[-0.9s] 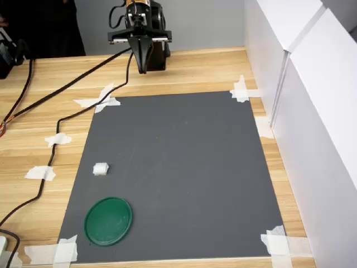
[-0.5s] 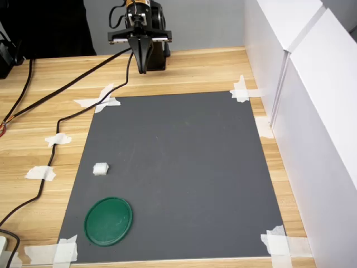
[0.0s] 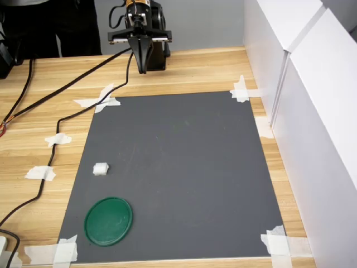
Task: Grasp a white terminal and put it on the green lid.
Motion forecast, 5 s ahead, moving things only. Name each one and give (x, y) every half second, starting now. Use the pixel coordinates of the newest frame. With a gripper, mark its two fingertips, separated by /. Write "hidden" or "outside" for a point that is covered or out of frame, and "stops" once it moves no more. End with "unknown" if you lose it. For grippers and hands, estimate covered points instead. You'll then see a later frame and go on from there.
white terminal: (100, 169) (100, 169) (100, 169) (100, 169) (100, 169) (100, 169) (100, 169) (100, 169) (99, 169) (98, 169) (97, 178)
gripper: (143, 73)/(143, 73) (143, 73)/(143, 73) (143, 73)/(143, 73) (138, 56)/(138, 56) (131, 59)/(131, 59) (118, 88)/(108, 90) (111, 136)/(77, 143) (117, 159)/(86, 165) (117, 163)/(89, 170) (110, 166)/(94, 169) (94, 169)/(77, 172)

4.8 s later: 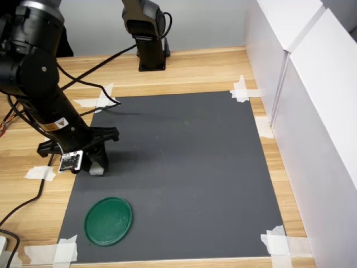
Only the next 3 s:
white terminal: (96, 169) (98, 193) (100, 212) (101, 214) stops
gripper: (108, 165)/(93, 168) (87, 189)/(67, 194) (109, 208)/(90, 214) (119, 201)/(78, 214) (87, 122)/(83, 122) (111, 63)/(111, 63) (127, 73)/(127, 73)

